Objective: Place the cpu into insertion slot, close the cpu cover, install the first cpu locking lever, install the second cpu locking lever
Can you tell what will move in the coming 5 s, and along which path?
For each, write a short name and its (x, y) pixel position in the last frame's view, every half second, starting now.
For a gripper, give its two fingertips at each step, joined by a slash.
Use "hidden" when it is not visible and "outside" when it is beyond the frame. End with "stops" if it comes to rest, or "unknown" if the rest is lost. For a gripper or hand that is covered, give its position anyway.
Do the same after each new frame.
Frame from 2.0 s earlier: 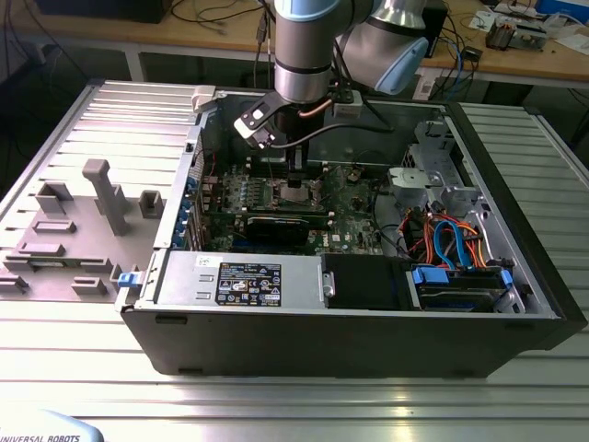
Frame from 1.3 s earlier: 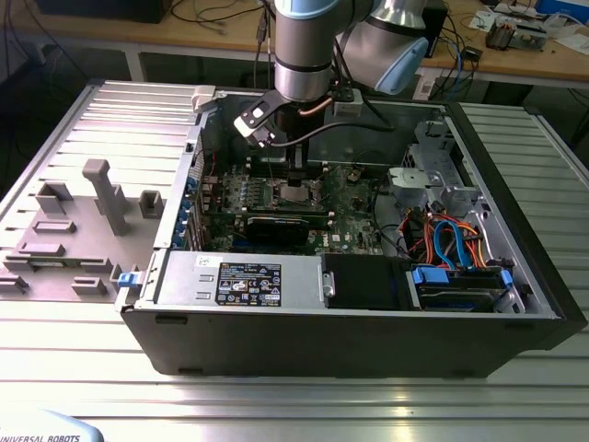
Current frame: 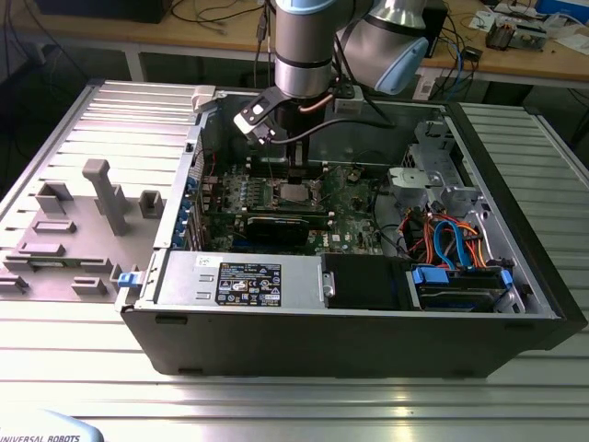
gripper: (294, 183)/(294, 183) (294, 182)/(294, 181) (294, 181)/(294, 181) (294, 181)/(294, 181) (295, 180)/(295, 180) (295, 178)/(295, 178) (295, 176)/(295, 176) (295, 175)/(295, 174) stops

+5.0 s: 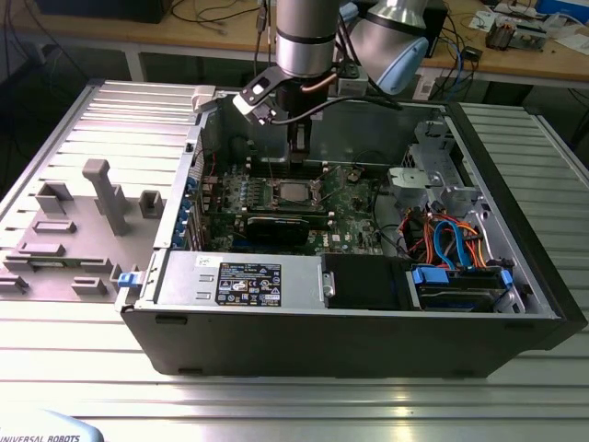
gripper: (296, 170)/(296, 170) (296, 168)/(296, 168) (296, 166)/(296, 165) (296, 164)/(296, 164) (296, 162)/(296, 162) stops

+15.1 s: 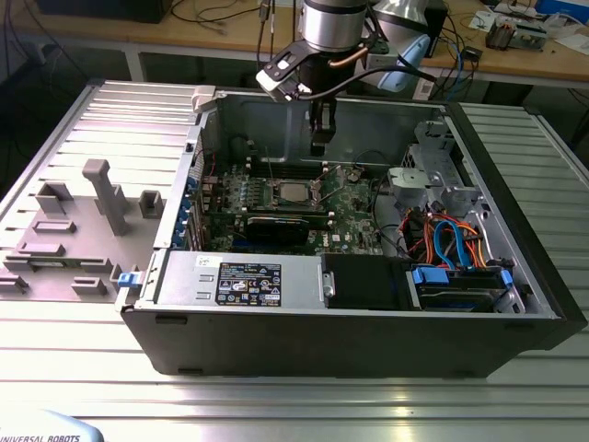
gripper: (316, 154)/(316, 154) (319, 154)/(319, 154) (320, 155)/(319, 154) (320, 155)/(320, 154) (322, 155)/(322, 154) (322, 155)/(322, 154) (322, 155)/(322, 154) (325, 155)/(325, 155) stops

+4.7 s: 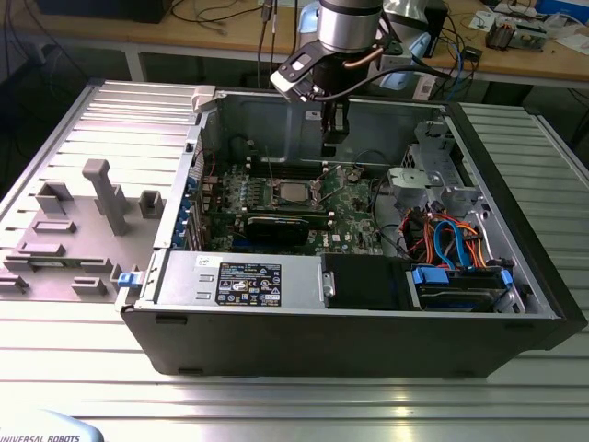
gripper: (327, 155)/(327, 155) (328, 155)/(328, 155) (330, 157)/(330, 156) (330, 158)/(330, 158) (330, 160)/(330, 160) (334, 161)/(334, 161) (341, 165)/(341, 165) (351, 169)/(351, 169) (356, 174)/(356, 173) (354, 178)/(354, 178) (351, 180)/(351, 179)

